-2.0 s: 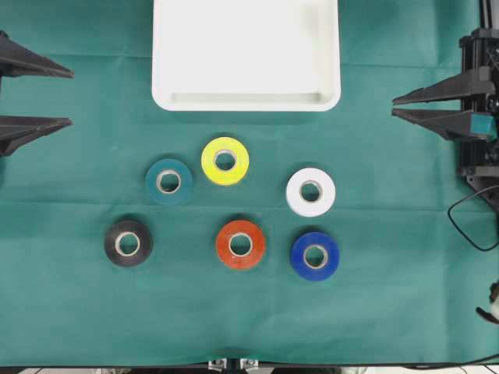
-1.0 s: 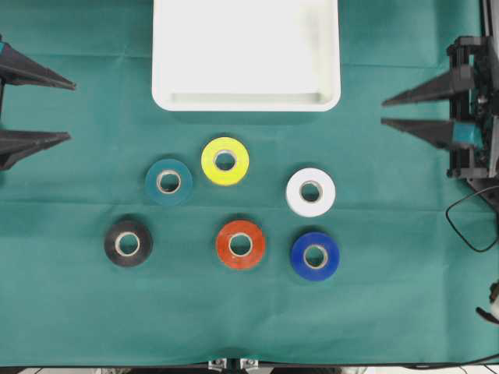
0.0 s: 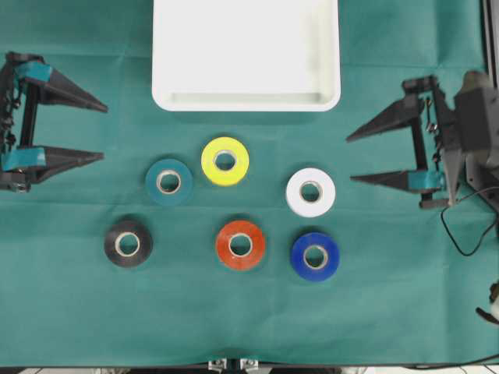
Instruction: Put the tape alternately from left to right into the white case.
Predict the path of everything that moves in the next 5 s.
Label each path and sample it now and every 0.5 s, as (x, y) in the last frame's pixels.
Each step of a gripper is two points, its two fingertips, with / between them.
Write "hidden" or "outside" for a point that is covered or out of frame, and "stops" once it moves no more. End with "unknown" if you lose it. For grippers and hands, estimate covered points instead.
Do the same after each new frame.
blue tape roll: (315, 256) (315, 256) (315, 256) (315, 256) (315, 256) (315, 256) (315, 256) (313, 255) (309, 256) (301, 259) (284, 210)
robot's left gripper: (107, 111)/(102, 157) (128, 126)/(123, 170) (150, 140)/(149, 180) (153, 142)/(152, 182) (153, 142)/(152, 182) (157, 142)/(155, 182) stops
robot's right gripper: (358, 183)/(352, 136) (327, 194)/(322, 148) (299, 202)/(296, 159) (294, 207)/(290, 164) (309, 252)/(299, 209) (316, 255)/(305, 214) (310, 260)/(300, 221) (312, 259)/(302, 220) (302, 249)/(298, 235) (296, 252)/(292, 237) (278, 202)/(276, 187)

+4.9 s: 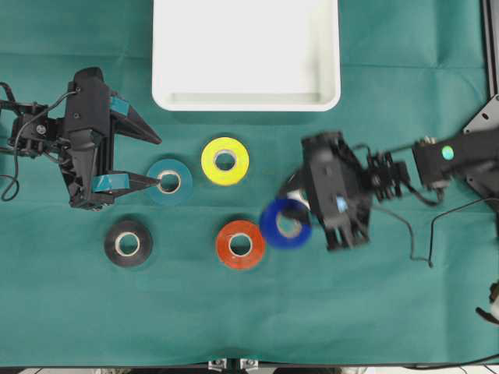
blue tape roll: (286, 224) (264, 109) (250, 62) (251, 62) (250, 66) (248, 71) stops
robot's left gripper: (159, 143)/(158, 183) (159, 143)/(158, 183) (159, 143)/(158, 183) (159, 144)/(158, 183) (159, 144)/(158, 183) (159, 143)/(158, 183) (159, 144)/(158, 183) (159, 143)/(158, 183) (159, 144)/(158, 183) (154, 149)/(155, 186) (165, 153)/(168, 187)
robot's right gripper: (283, 214)/(281, 198) (264, 98)/(266, 82) (250, 51)/(254, 37) (250, 51)/(255, 38) (248, 57)/(257, 31) (245, 63)/(258, 24) (242, 78)/(253, 38) (252, 138)/(254, 95) (264, 175)/(261, 132) stops

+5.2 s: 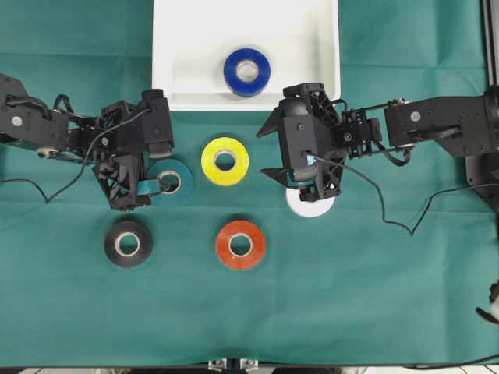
teal tape roll: (169, 182) (169, 182) (168, 181) (167, 180) (166, 171) (175, 128) (182, 82) (188, 70) (189, 68) (198, 62) (198, 62)
robot's left gripper: (165, 152)/(168, 186) (169, 157)/(171, 177) (167, 165)/(168, 168) (170, 163)/(171, 166) (164, 159)/(165, 163) (174, 106)/(175, 109) (183, 63)/(184, 66) (188, 52)/(188, 55) (187, 50)/(189, 57) (178, 29)/(188, 76) (180, 35)/(188, 82)

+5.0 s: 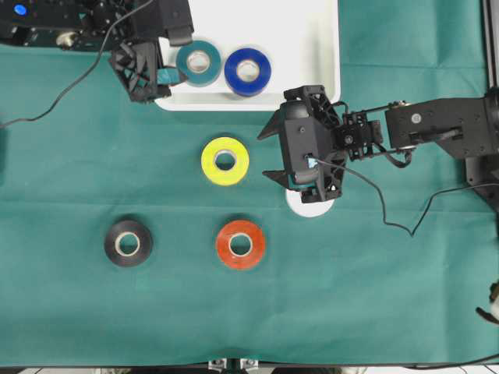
white tape roll: (310, 192) (310, 192) (310, 192) (310, 192) (310, 192) (310, 192) (310, 192) (306, 193) (302, 192) (298, 168) (298, 103)
robot's left gripper: (180, 35)/(188, 82) (174, 73)/(175, 123) (161, 109)/(156, 158) (158, 119)/(151, 169) stops
robot's right gripper: (265, 177)/(262, 134) (265, 177)/(262, 134) (265, 177)/(262, 134) (265, 177)/(262, 134) (272, 179)/(269, 136) (298, 190)/(296, 148) (306, 195)/(306, 155) (304, 196)/(303, 162) (300, 186)/(300, 171) (297, 160)/(298, 145) (300, 87)/(305, 72)

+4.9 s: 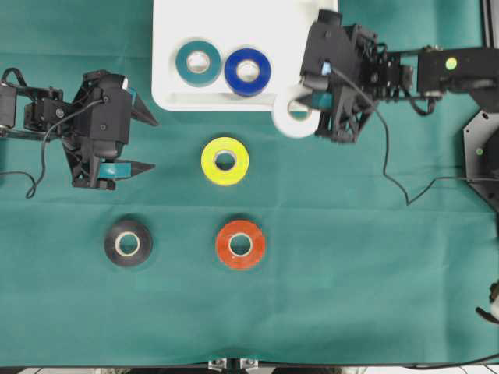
white tape roll: (298, 111) (297, 67) (296, 31) (294, 30) (294, 34) stops
robot's right gripper: (298, 100)/(303, 85) (302, 47)/(309, 33) (297, 20)/(305, 7) (296, 17)/(304, 5) (290, 27)/outside (290, 28)/outside (280, 64)/(296, 26) (275, 122)/(283, 80) (281, 156)/(283, 113) (287, 168)/(287, 125) (287, 168)/(287, 126)

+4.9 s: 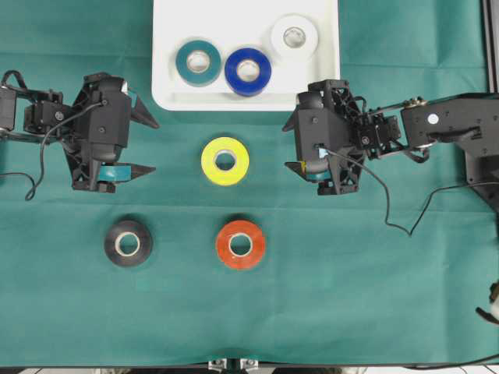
black tape roll: (128, 243) (128, 243) (128, 243) (128, 243) (129, 241) (132, 241) (144, 243) (149, 217) (160, 144) (172, 91) (184, 53)
robot's left gripper: (158, 122)/(152, 172) (154, 146)/(148, 196) (128, 190)/(122, 238) (129, 197)/(124, 243) (135, 208)/(132, 236) (136, 222)/(136, 225) (147, 227)/(147, 230) (155, 199)/(155, 202) (165, 128)/(165, 131) (168, 61)/(169, 65) (183, 18)/(184, 21)

